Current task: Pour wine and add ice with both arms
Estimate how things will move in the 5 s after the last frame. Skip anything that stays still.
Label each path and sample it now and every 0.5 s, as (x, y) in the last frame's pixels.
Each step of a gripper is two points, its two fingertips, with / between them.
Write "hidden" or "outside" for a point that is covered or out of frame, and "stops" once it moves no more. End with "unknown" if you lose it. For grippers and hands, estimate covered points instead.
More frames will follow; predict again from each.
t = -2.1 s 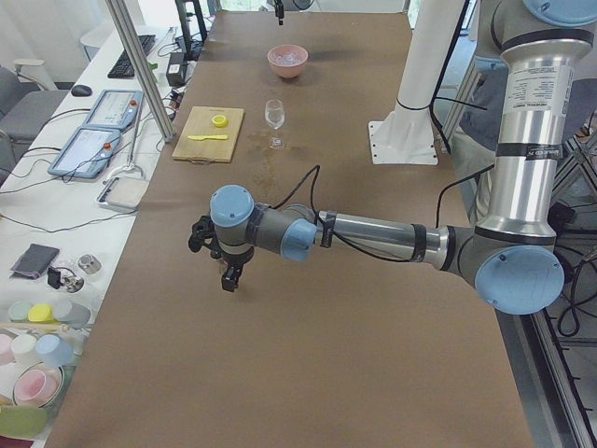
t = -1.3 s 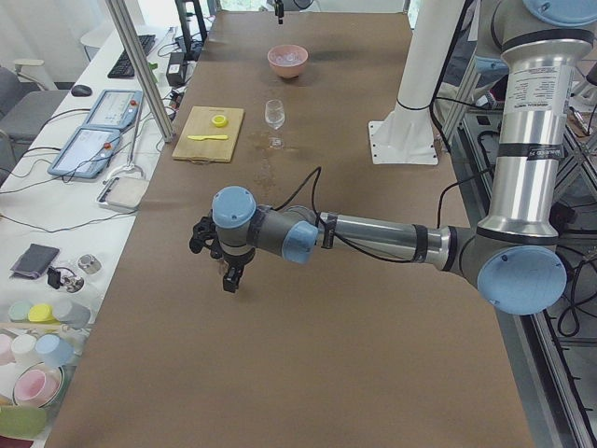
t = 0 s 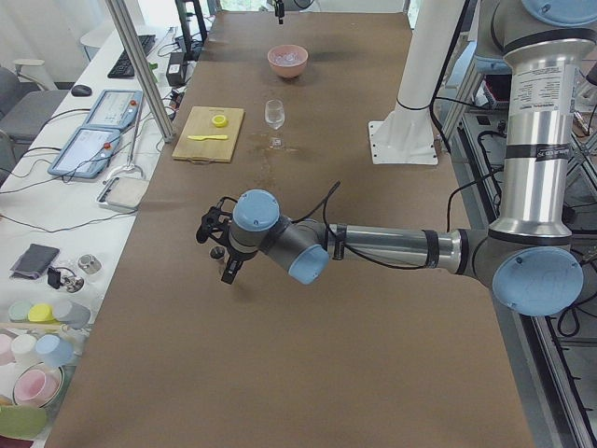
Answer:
robot's left gripper: (229, 276)/(243, 247) (227, 285)/(243, 257) (223, 278)/(240, 251) (212, 261)/(228, 235) (215, 272)/(232, 246) (215, 266)/(230, 242) (213, 259)/(227, 238) (217, 259)/(230, 239) (222, 265)/(233, 246) (217, 267)/(226, 245) (215, 270)/(223, 247)

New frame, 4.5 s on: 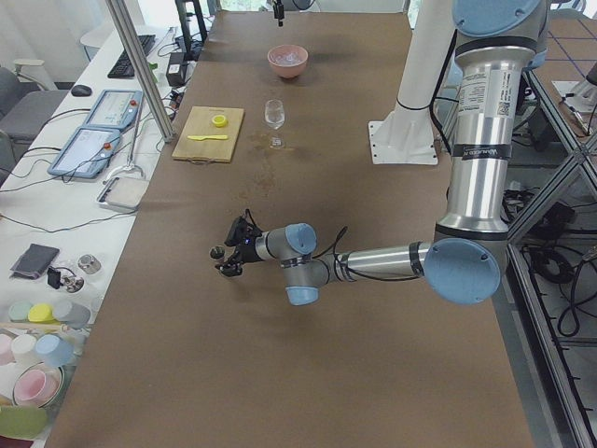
steel jigger: (221, 261) (221, 261) (221, 261) (221, 261) (221, 261) (221, 261) (221, 261) (220, 260) (218, 259) (216, 248) (216, 219)
robot's left gripper: (217, 267)/(226, 245) (215, 270)/(223, 247) (215, 268)/(224, 246) (215, 268)/(224, 247) (216, 271)/(224, 250) (217, 272)/(223, 253) (215, 271)/(221, 252) (211, 271)/(216, 254) (211, 267)/(213, 260) (209, 257)/(211, 250) (206, 223)/(210, 216)

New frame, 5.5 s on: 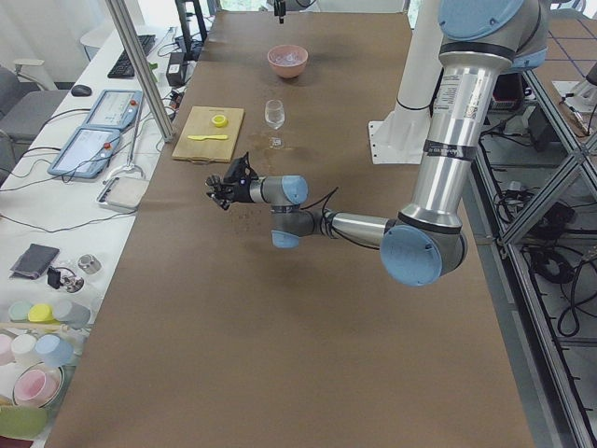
steel jigger: (216, 190) (236, 156) (248, 137) (258, 120) (261, 112) (261, 108) (260, 105) (261, 105) (262, 106) (262, 105) (261, 101)
robot's left gripper: (208, 194)/(212, 188) (228, 158)/(233, 154) (250, 134)/(254, 131) (253, 118)/(257, 117) (253, 106)/(257, 107) (253, 101)/(257, 103) (253, 100)/(257, 103) (256, 101)/(260, 105) stops

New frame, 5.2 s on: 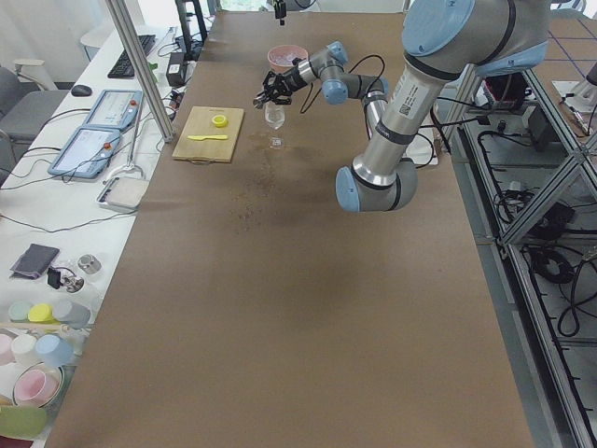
steel jigger: (261, 99) (256, 101) (246, 115) (225, 155) (206, 193) (202, 220) (199, 245) (202, 249) (208, 254) (212, 257) (212, 257)
robot's left gripper: (257, 97)/(261, 103) (256, 92)/(260, 98) (243, 108)/(247, 113) (221, 147)/(225, 148) (195, 200)/(198, 196) (189, 234)/(191, 229) (191, 252)/(192, 246) (195, 256)/(197, 249) (200, 259)/(201, 252) (204, 265)/(209, 245) (226, 270)/(232, 246)

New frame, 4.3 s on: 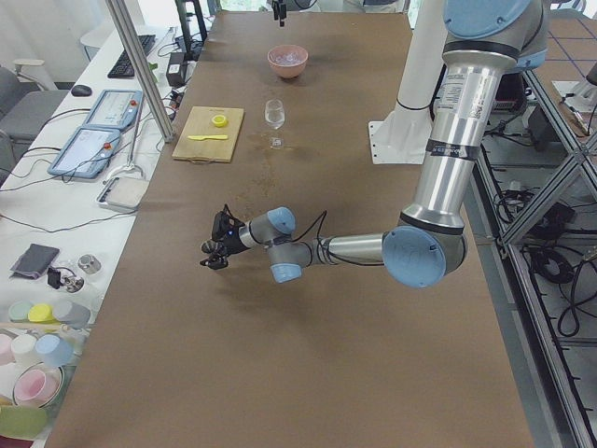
clear ice cube: (289, 61) (289, 61) (289, 61) (289, 61) (289, 61) (289, 61) (289, 61) (288, 63) (284, 74) (280, 84) (277, 93)
robot's left gripper: (201, 263)/(205, 247) (217, 270)/(223, 246) (244, 274)/(250, 248) (252, 289)/(255, 260) (260, 290)/(261, 261) (266, 296)/(271, 268) (259, 307)/(269, 279) (256, 305)/(266, 277) (256, 301)/(266, 272) (254, 301)/(264, 273) (249, 301)/(258, 273)
robot's right gripper: (281, 30)/(275, 23) (279, 30)/(274, 23) (277, 33)/(271, 27) (283, 51)/(278, 44) (288, 60)/(283, 51) (288, 62)/(284, 53) (289, 63)/(285, 56) (289, 63)/(288, 61) (280, 58)/(280, 57) (275, 73)/(276, 72) (276, 99)/(277, 98)

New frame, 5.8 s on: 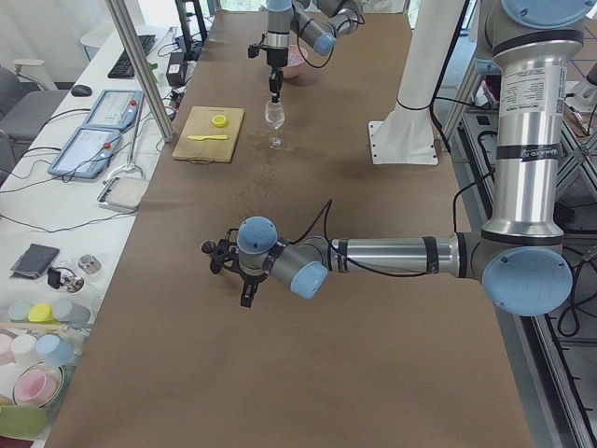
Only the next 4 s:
clear ice cube: (275, 102) (275, 120) stops
robot's left gripper: (248, 300)/(257, 272) (247, 300)/(256, 272) (247, 301)/(256, 273) (244, 301)/(253, 272) (242, 298)/(252, 270) (242, 299)/(252, 270) (243, 295)/(252, 267) (240, 286)/(251, 258) (234, 279)/(246, 252)
robot's right gripper: (274, 106)/(276, 104) (270, 103)/(272, 102) (267, 100)/(272, 94) (266, 72)/(268, 67) (271, 50)/(270, 43) (276, 37)/(271, 30) stops

